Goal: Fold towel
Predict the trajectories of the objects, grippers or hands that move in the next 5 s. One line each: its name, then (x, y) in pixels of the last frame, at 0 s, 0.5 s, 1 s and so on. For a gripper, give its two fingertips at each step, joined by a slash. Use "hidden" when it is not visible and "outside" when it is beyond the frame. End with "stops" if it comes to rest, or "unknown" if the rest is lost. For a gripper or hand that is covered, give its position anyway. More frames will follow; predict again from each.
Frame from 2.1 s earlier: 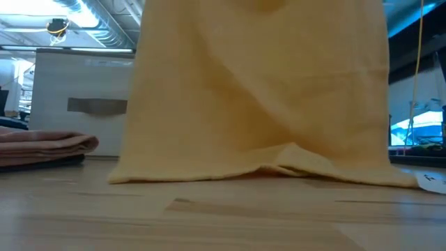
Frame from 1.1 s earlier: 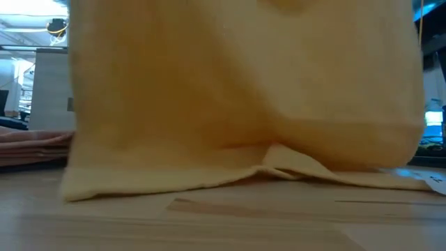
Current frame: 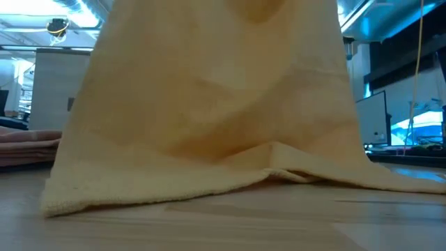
yellow towel: (217, 101) (233, 99) (240, 98) (246, 98) (253, 102) (259, 107) (224, 127) (223, 136) (233, 143) (245, 149) (247, 150)
robot's left gripper: outside outside outside outside outside outside outside (68, 38)/(65, 37) (73, 41)/(67, 38) outside outside
robot's right gripper: outside outside outside outside outside outside outside (441, 45)/(441, 45) (441, 43)/(441, 43) outside outside

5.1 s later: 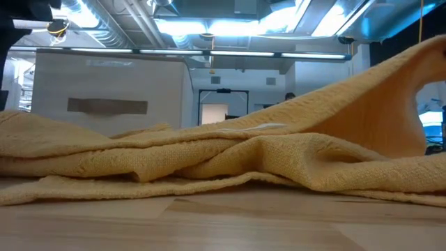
yellow towel: (247, 150) (249, 150) (247, 150) (223, 142) (212, 138) (219, 144) (230, 152) (231, 152) stops

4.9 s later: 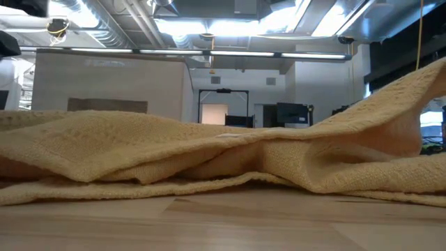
yellow towel: (233, 151) (239, 155) (240, 155) (226, 148) (224, 130) (226, 109) (254, 107) (259, 108) (236, 102) (218, 103) (217, 103)
robot's right gripper: outside outside outside outside (433, 54)/(432, 55) outside outside outside outside outside outside

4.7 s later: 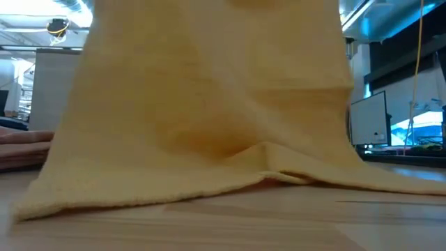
yellow towel: (213, 105) (220, 102) (222, 102) (217, 110) (215, 121) (215, 129) (218, 132) (221, 132) (218, 127) (211, 113) (250, 101)
robot's left gripper: outside outside outside outside (20, 60)/(19, 60) (27, 68)/(21, 66) (64, 65)/(59, 62) (66, 67)/(63, 67) (74, 24)/(74, 23) outside outside
robot's right gripper: outside outside outside (439, 1)/(439, 1) (420, 70)/(420, 70) (421, 71)/(420, 71) (420, 68)/(419, 69) (420, 67)/(419, 67) outside outside outside

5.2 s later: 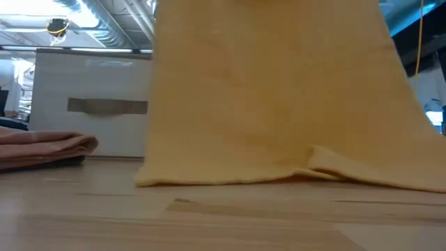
yellow towel: (279, 96) (265, 87) (236, 110) (252, 121) (252, 120) (251, 127) (233, 132) (216, 132) (226, 127) (226, 127) (219, 133)
robot's right gripper: outside outside outside outside outside outside outside (379, 28)/(379, 28) outside outside outside

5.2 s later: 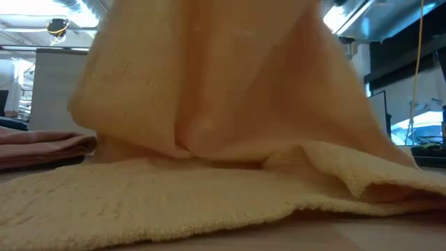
yellow towel: (216, 136) (230, 139) (244, 143) (252, 132) (280, 114) (291, 101) (283, 89) (275, 77) (276, 81) (278, 85) (279, 89)

